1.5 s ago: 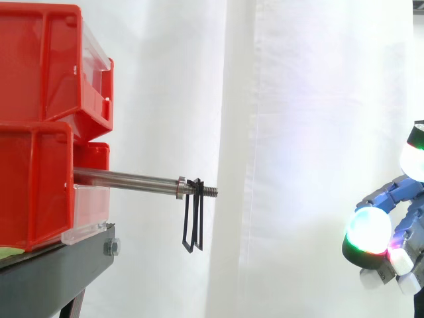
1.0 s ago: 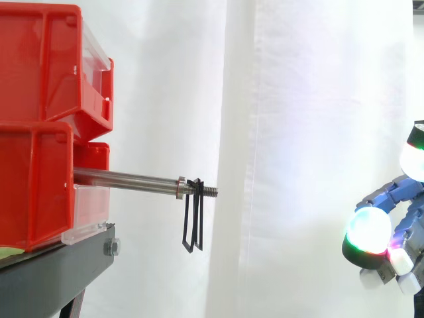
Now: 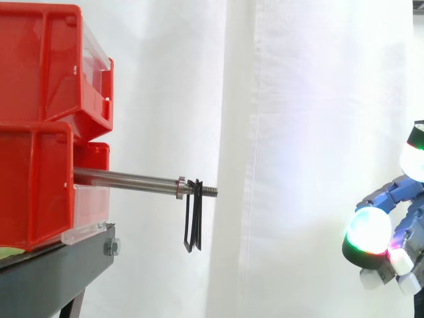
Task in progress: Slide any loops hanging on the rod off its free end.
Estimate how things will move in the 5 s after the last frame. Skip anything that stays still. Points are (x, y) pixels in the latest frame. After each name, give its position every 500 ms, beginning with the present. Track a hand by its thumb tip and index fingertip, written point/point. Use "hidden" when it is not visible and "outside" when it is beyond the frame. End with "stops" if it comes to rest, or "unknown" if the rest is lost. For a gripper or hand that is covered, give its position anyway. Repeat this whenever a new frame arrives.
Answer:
robot hand with glowing fingertips: (413, 164)/(368, 231) (413, 164)/(368, 231) (413, 164)/(368, 231) (413, 164)/(372, 235) (414, 162)/(372, 239) (414, 159)/(367, 241) (408, 118)/(352, 204) (406, 21)/(341, 86) (410, 0)/(346, 54) (415, 0)/(356, 49) (421, 0)/(366, 43)

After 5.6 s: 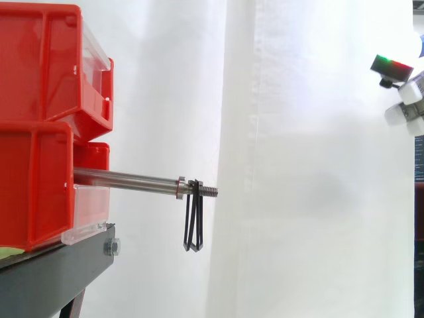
robot hand with glowing fingertips: (423, 0)/(398, 45) (423, 15)/(381, 91) (423, 83)/(372, 157) (423, 135)/(380, 201) (419, 184)/(350, 243) (371, 244)/(293, 290) (314, 277)/(233, 316) (291, 265)/(193, 310) (271, 256)/(160, 305) (262, 267)/(158, 306) (252, 277)/(155, 306)

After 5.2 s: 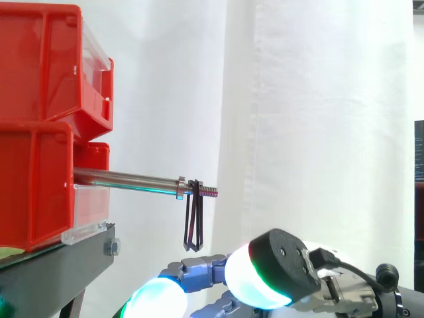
robot hand with glowing fingertips: (248, 282)/(154, 307) (220, 252)/(136, 305) (232, 264)/(146, 309) (257, 265)/(168, 292) (253, 246)/(169, 272) (244, 231)/(164, 257) (233, 218)/(156, 245) (227, 208)/(156, 236) (223, 208)/(155, 235) (229, 212)/(156, 239) (224, 226)/(157, 242)

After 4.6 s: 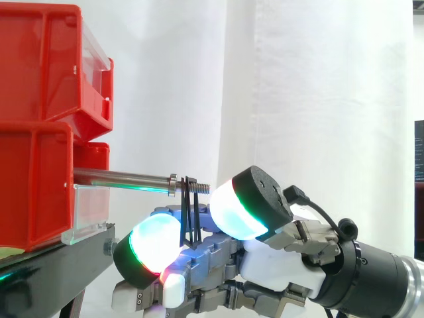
black rubber loop: (184, 212) (184, 212) (185, 213) (187, 214) (195, 219) (214, 224) (264, 206) (296, 188) (296, 185) (303, 197) (310, 208)
black rubber loop: (189, 212) (190, 212) (191, 212) (193, 214) (200, 219) (217, 223) (266, 206) (298, 187) (296, 179) stops
black rubber loop: (195, 213) (196, 213) (199, 212) (198, 214) (204, 218) (221, 222) (269, 205) (301, 186) (297, 177) (293, 174) (289, 172)
threaded steel rod: (135, 182) (135, 182) (135, 182) (135, 182) (138, 184) (147, 189) (148, 188) (147, 186) stops
robot hand with glowing fingertips: (231, 213)/(156, 240) (223, 229)/(158, 242) (218, 229)/(166, 231) (215, 235)/(168, 235) (224, 243)/(178, 244) (248, 243)/(202, 249) (295, 218)/(253, 229) (322, 185)/(286, 205) (314, 165)/(283, 191) (315, 165)/(282, 188) (317, 164)/(280, 185)

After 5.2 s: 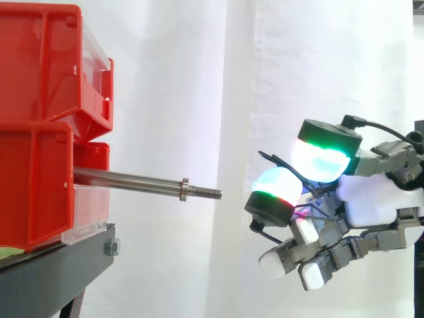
black rubber loop: (313, 213) (313, 213) (314, 213) (314, 213) (316, 212) (317, 213) (319, 217) (319, 219) (323, 224) (327, 226) (332, 230)
black rubber loop: (296, 177) (304, 187) (308, 202) (317, 205) hidden hidden hidden hidden hidden hidden hidden
black rubber loop: (288, 171) (286, 168) (288, 166) (289, 166) (291, 166) (291, 168) (297, 168) (299, 170) (300, 174) (314, 201) (315, 204)
robot hand with glowing fingertips: (317, 164)/(280, 184) (327, 162)/(280, 184) (315, 163)/(280, 182) (315, 161)/(280, 182) (311, 156)/(283, 180) (314, 152)/(284, 182) (325, 163)/(288, 182) (324, 164)/(290, 182) (323, 166)/(292, 187) (333, 177)/(295, 188) (334, 180)/(296, 190)

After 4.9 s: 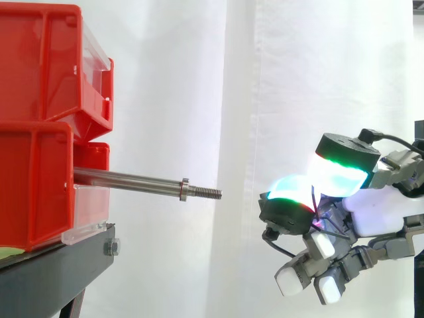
black rubber loop: (329, 228) (344, 238) hidden hidden hidden hidden hidden hidden hidden hidden hidden
black rubber loop: (315, 203) (317, 205) (329, 211) (331, 210) (315, 196) (314, 197) (315, 197) (316, 195) (317, 195) (318, 199) (319, 204)
robot hand with glowing fingertips: (334, 180)/(295, 190) (334, 181)/(297, 191) (337, 189)/(303, 205) (337, 189)/(303, 205) (323, 179)/(306, 206) (320, 180)/(307, 207) (323, 176)/(307, 207) (320, 173)/(308, 207) (319, 170)/(309, 206) (319, 173)/(309, 208) (319, 180)/(308, 211)

